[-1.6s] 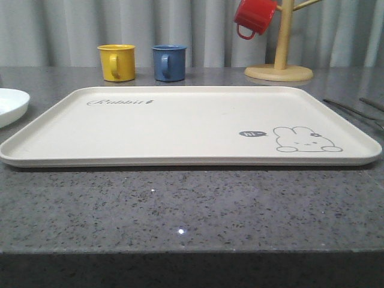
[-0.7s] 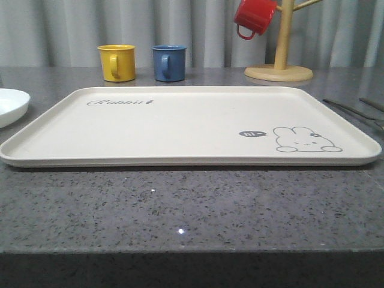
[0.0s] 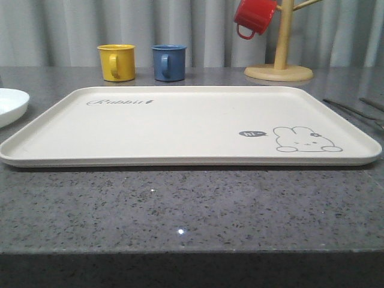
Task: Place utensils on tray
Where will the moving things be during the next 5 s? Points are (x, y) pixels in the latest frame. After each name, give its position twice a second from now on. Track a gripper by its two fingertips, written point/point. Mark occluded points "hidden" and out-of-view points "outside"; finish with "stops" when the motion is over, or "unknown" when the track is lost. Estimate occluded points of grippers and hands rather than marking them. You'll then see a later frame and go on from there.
white plate: (10, 107) (10, 107) (10, 107) (10, 107) (10, 107) (10, 107) (3, 88) (29, 21) (110, 97) (114, 112) (115, 116)
robot's left gripper: outside outside outside outside outside outside outside (57, 5)/(58, 6) (149, 92)/(150, 93) (153, 107)/(161, 114) (84, 16)/(86, 16)

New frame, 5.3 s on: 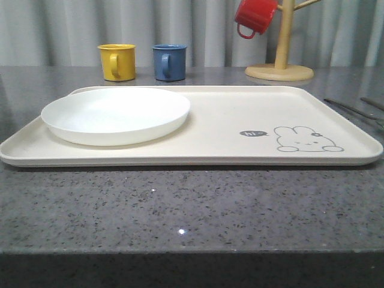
metal fork: (361, 113) (361, 113) (361, 113) (361, 113) (361, 113) (361, 113) (361, 113) (364, 97) (337, 75) (261, 93) (232, 113)
robot's right gripper: outside outside outside outside outside (376, 87)/outside (362, 116)/outside (378, 113)/(383, 113) (326, 62)/(331, 62) (243, 84)/(248, 84) (227, 112)/(232, 113)

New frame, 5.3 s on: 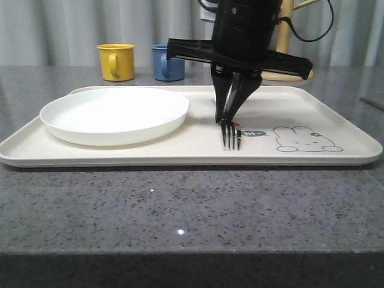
pair of metal chopsticks: (374, 105) (374, 105) (374, 105) (375, 105) (376, 105) (377, 104) (376, 83) (354, 55) (279, 104) (277, 125) (274, 125)
robot's right gripper: (224, 112)/(230, 113) (216, 69)/(247, 75) (347, 23)/(383, 25) outside outside outside outside (363, 52)/(376, 54) (273, 97)/(283, 99) (271, 116)/(284, 118) (296, 63)/(325, 65)

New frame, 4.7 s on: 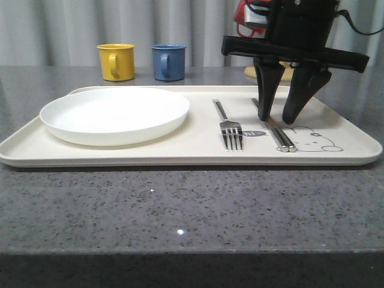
metal spoon: hidden hidden hidden hidden (344, 82) (334, 108) (326, 128) stops
robot's right gripper: (266, 111)/(290, 115) (366, 49)/outside outside outside outside (313, 104)/(319, 105) (310, 46)/(330, 49) outside outside stops

